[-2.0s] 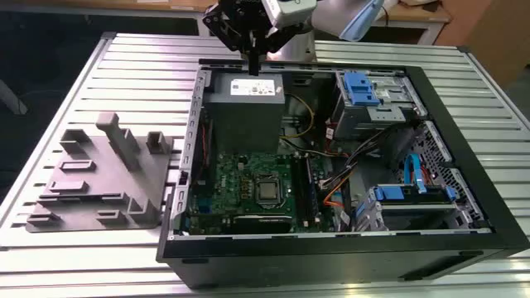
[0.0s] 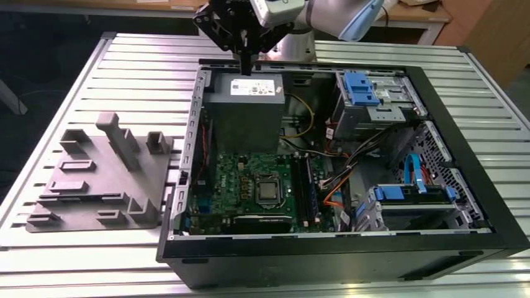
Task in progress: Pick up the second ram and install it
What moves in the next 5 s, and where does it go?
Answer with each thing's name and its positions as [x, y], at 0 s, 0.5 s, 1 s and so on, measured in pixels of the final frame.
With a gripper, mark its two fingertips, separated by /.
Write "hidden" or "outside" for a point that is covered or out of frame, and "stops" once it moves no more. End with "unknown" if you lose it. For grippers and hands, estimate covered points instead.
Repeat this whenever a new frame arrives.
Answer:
gripper: [246, 76]/[246, 76] [241, 76]/[241, 76] [236, 77]/[236, 77] [231, 77]/[231, 77] [227, 77]/[227, 77] [222, 77]/[222, 77] [216, 77]/[216, 77] [212, 77]/[212, 77] [208, 77]/[208, 77] [205, 77]/[205, 77] [201, 78]/[201, 78]

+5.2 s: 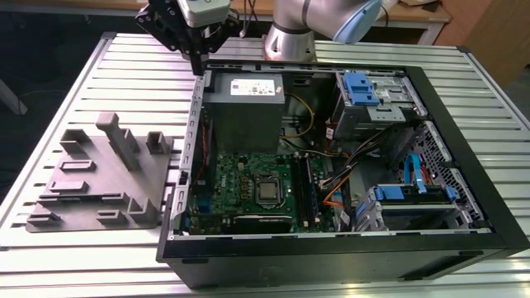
gripper: [199, 78]/[199, 78] [195, 78]/[195, 78] [191, 78]/[191, 78] [186, 78]/[186, 78] [182, 79]/[182, 79] [177, 80]/[177, 80] [172, 80]/[172, 80] [167, 81]/[167, 81] [161, 82]/[161, 82] [155, 83]/[155, 83] [149, 84]/[149, 84]

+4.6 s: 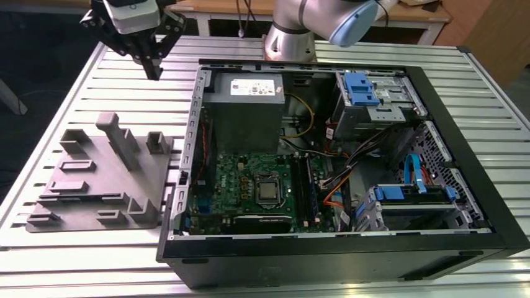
gripper: [154, 83]/[154, 83] [148, 84]/[148, 84] [142, 84]/[142, 84] [135, 85]/[135, 85] [128, 86]/[128, 86] [123, 87]/[123, 87] [119, 89]/[119, 89] [115, 91]/[115, 91] [111, 93]/[111, 93] [106, 96]/[106, 96] [102, 99]/[102, 99]

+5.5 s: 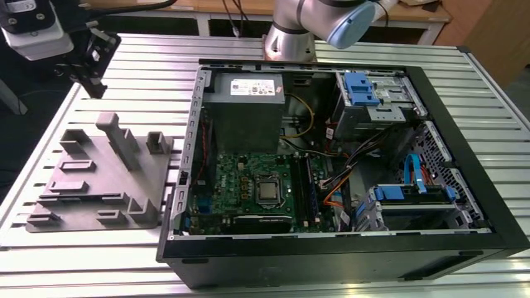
gripper: [97, 102]/[97, 102] [92, 105]/[92, 105] [87, 107]/[87, 107] [81, 109]/[81, 109] [76, 111]/[76, 111] [71, 114]/[71, 114] [66, 116]/[66, 116] [62, 120]/[62, 120] [62, 124]/[62, 124] [62, 128]/[62, 128] [62, 133]/[62, 133]

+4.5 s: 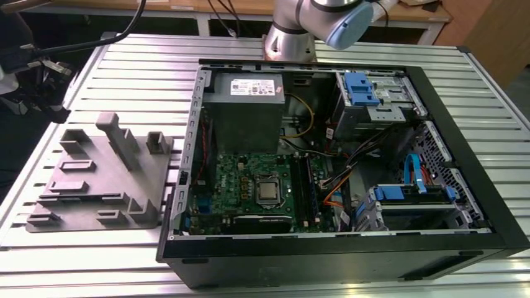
gripper: [62, 128]/[62, 128] [62, 133]/[62, 133] [61, 137]/[61, 137] [60, 142]/[60, 142] [59, 147]/[59, 147] [57, 151]/[57, 151] [57, 155]/[57, 155] [56, 160]/[56, 160] [56, 164]/[56, 164] stops

